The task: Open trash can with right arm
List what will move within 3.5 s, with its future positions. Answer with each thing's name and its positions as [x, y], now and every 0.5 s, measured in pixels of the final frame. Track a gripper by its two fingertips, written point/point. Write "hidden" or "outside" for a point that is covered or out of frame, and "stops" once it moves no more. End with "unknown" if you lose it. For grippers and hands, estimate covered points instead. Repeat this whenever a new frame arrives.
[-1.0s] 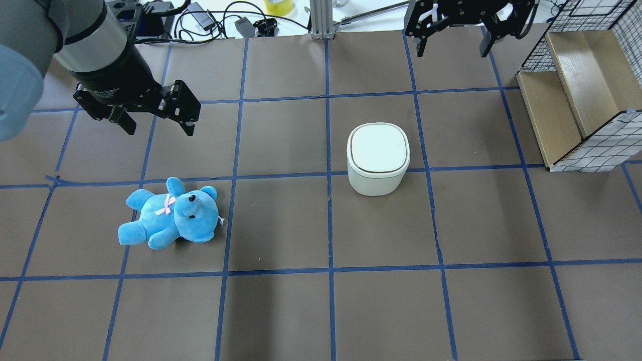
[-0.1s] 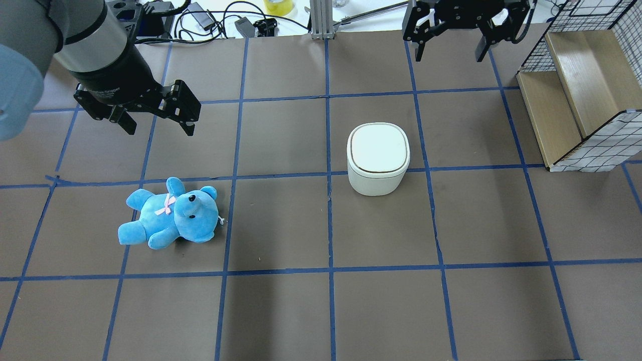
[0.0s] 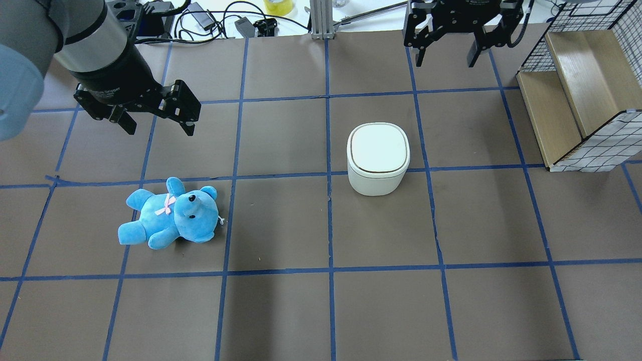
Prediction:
robot's right gripper: [417, 62]/[471, 63] [405, 96]/[419, 96] [404, 130]/[404, 130] [400, 142]/[400, 142] [400, 144]/[400, 144] [399, 95]/[428, 97] [406, 53]/[464, 56] [406, 53]/[464, 56]

